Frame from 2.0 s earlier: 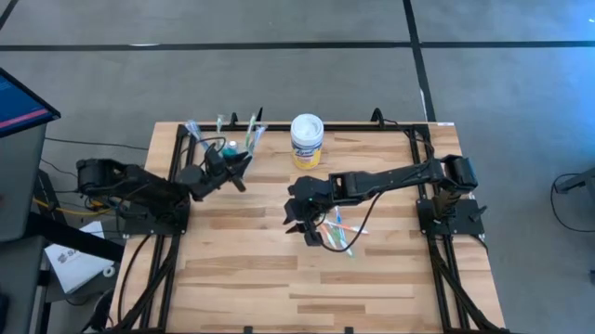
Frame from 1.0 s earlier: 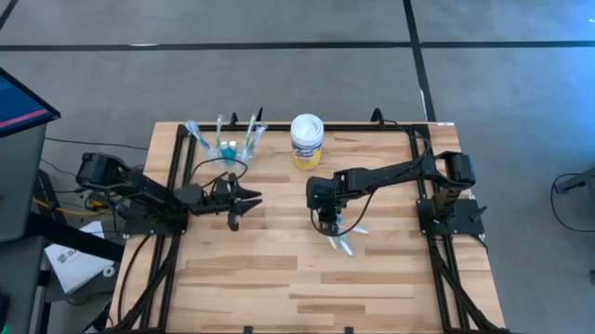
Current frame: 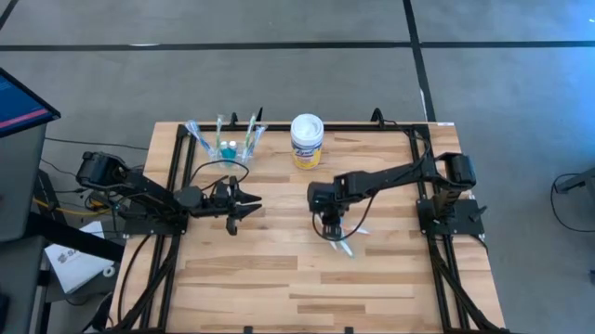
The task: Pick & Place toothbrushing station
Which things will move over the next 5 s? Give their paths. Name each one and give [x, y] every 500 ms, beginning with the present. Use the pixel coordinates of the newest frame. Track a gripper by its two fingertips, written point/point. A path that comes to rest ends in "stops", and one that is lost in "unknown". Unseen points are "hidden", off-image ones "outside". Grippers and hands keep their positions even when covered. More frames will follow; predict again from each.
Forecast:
pale orange toothbrush: [345, 227] [345, 227] [345, 227] [346, 225] [330, 219] [297, 211] [280, 201] [270, 196] [266, 191] stops
robot's right gripper: [324, 223]/[324, 217] [328, 222]/[328, 215] [332, 223]/[333, 219] [332, 222]/[333, 222] [315, 218]/[315, 218] [286, 208]/[286, 208] [269, 196]/[269, 196] [259, 190]/[259, 190] stops

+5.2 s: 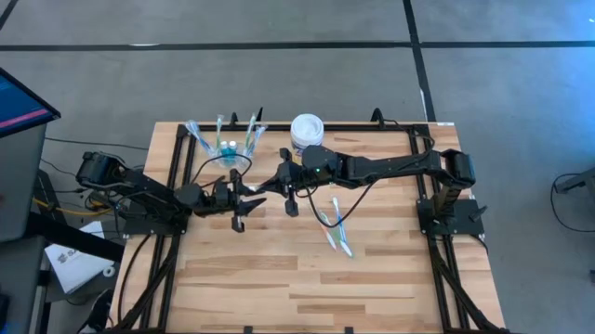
pale orange toothbrush: [265, 191] [265, 191] [264, 190] [265, 190] [258, 185] [245, 173] [238, 159] [236, 150] stops
robot's left gripper: [266, 191]/[266, 198] [265, 189]/[266, 195] [267, 187]/[267, 193] [267, 188]/[267, 189] [256, 181]/[256, 183] [244, 169]/[245, 171] [238, 156]/[239, 157] [240, 145]/[241, 146] stops

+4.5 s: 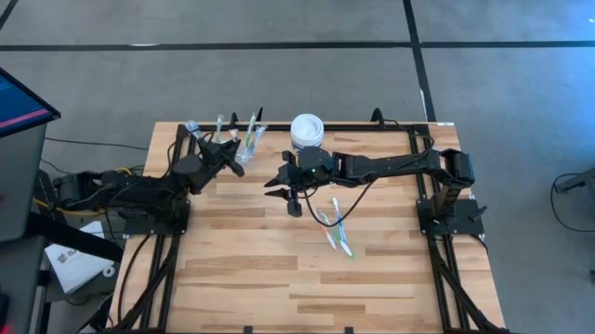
robot's left gripper: [238, 139]/[239, 140] [239, 143]/[240, 144] [240, 147]/[241, 147] [241, 150]/[243, 151] [239, 149]/[242, 150] [237, 147]/[244, 151] [237, 146]/[247, 152] [237, 144]/[248, 151] [240, 152]/[249, 160] [248, 166]/[256, 176] [253, 180]/[259, 191]
robot's right gripper: [265, 193]/[265, 187] [265, 194]/[265, 187] [266, 194]/[265, 187] [266, 194]/[265, 187] [266, 194]/[265, 187] [266, 194]/[265, 187] [266, 194]/[265, 187] [267, 195]/[267, 189] [270, 197]/[270, 190] [284, 204]/[283, 198] [303, 220]/[303, 214]

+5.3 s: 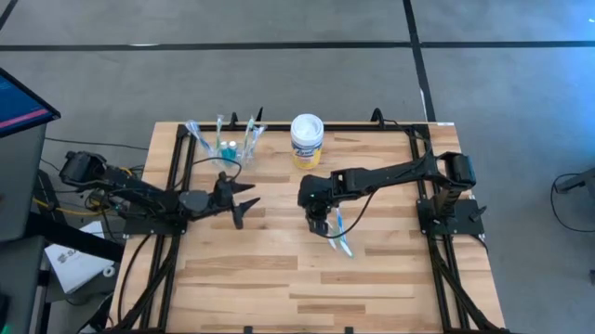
orange and white toothbrush: [324, 229] [324, 229] [324, 229] [324, 229] [324, 229] [323, 229] [323, 230] [323, 230] [327, 226] [315, 220] [288, 208]
robot's right gripper: [306, 217]/[306, 212] [311, 215]/[312, 210] [313, 212]/[314, 206] [314, 211]/[315, 206] [314, 209]/[316, 204] [314, 207]/[316, 202] [315, 211]/[317, 206] [315, 212]/[317, 207] [314, 210]/[314, 209] [303, 205]/[303, 205] [276, 197]/[276, 197]

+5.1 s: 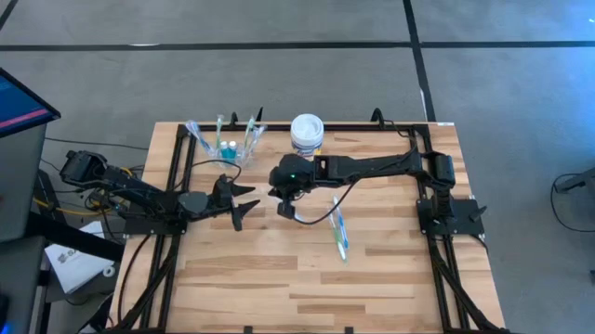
orange and white toothbrush: [282, 205] [266, 198] [258, 192] [256, 192] [254, 192] [251, 191] [242, 181] [234, 170] [227, 158] [219, 149] [211, 141]
robot's left gripper: [255, 189]/[259, 200] [257, 190]/[260, 201] [258, 191]/[260, 203] [258, 190]/[259, 199] [258, 193]/[258, 194] [256, 187]/[256, 188] [246, 178]/[247, 178] [236, 168]/[237, 169] [224, 152]/[225, 152] [216, 140]/[217, 141] [208, 135]/[209, 135]
robot's right gripper: [270, 194]/[270, 194] [256, 186]/[256, 186] [250, 184]/[250, 184] [248, 185]/[248, 185] [248, 187]/[248, 187] [250, 194]/[250, 189] [252, 195]/[251, 190] stops

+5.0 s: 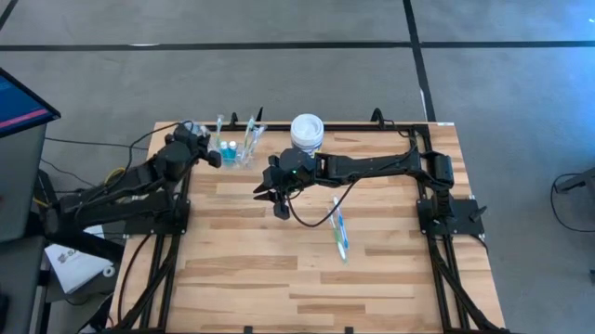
robot's left gripper: [208, 135]/[209, 135] [203, 136]/[204, 136] [203, 140]/[204, 140] [203, 144]/[204, 144] [205, 147]/[206, 147] [203, 146]/[205, 147] [204, 148]/[206, 148] [199, 146]/[204, 147] [194, 144]/[204, 146] [196, 148]/[206, 150] [207, 159]/[215, 162]

